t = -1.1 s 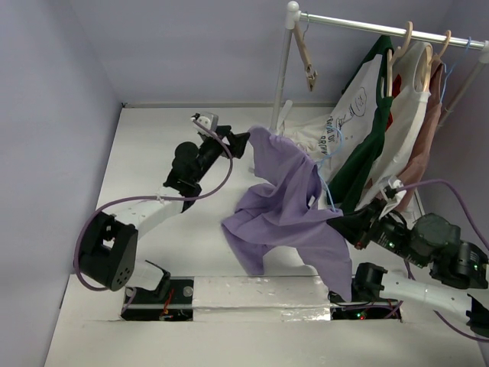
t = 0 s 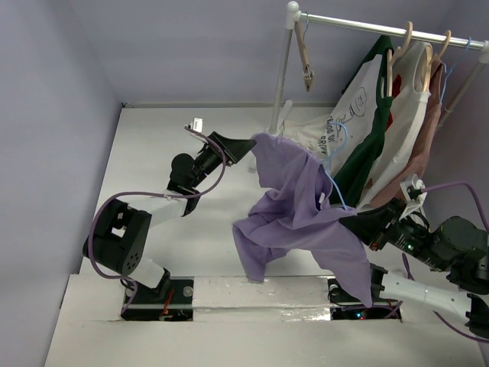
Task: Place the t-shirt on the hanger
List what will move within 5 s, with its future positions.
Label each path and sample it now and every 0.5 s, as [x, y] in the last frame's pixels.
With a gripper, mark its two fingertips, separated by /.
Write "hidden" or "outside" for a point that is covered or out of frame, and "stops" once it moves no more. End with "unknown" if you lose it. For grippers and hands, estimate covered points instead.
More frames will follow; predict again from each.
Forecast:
purple t-shirt: [300, 214] [303, 216] [305, 217] [308, 219] [310, 221] [310, 220] [303, 209] [303, 186] [324, 155] [324, 152] [319, 155]
light blue wire hanger: [315, 167] [315, 167] [315, 168] [315, 169] [315, 169] [316, 167] [319, 151] [331, 113] [363, 60] [358, 60] [347, 71]
robot's left gripper: [248, 142]/[253, 141] [247, 147]/[254, 147] [246, 148]/[256, 150] [249, 165]/[256, 162] [245, 148]/[254, 158] [244, 154]/[257, 164] [238, 143]/[255, 153] [221, 163]/[243, 170] [217, 167]/[239, 174] stops
robot's right gripper: [338, 215]/[339, 215] [340, 215]/[341, 215] [355, 210]/[356, 209] [355, 209]/[355, 209] [345, 209]/[345, 209] [345, 207]/[346, 207] [337, 188]/[338, 188] [340, 134]/[341, 134] [369, 84]/[370, 84] [358, 85]/[359, 85] [347, 103]/[348, 103]

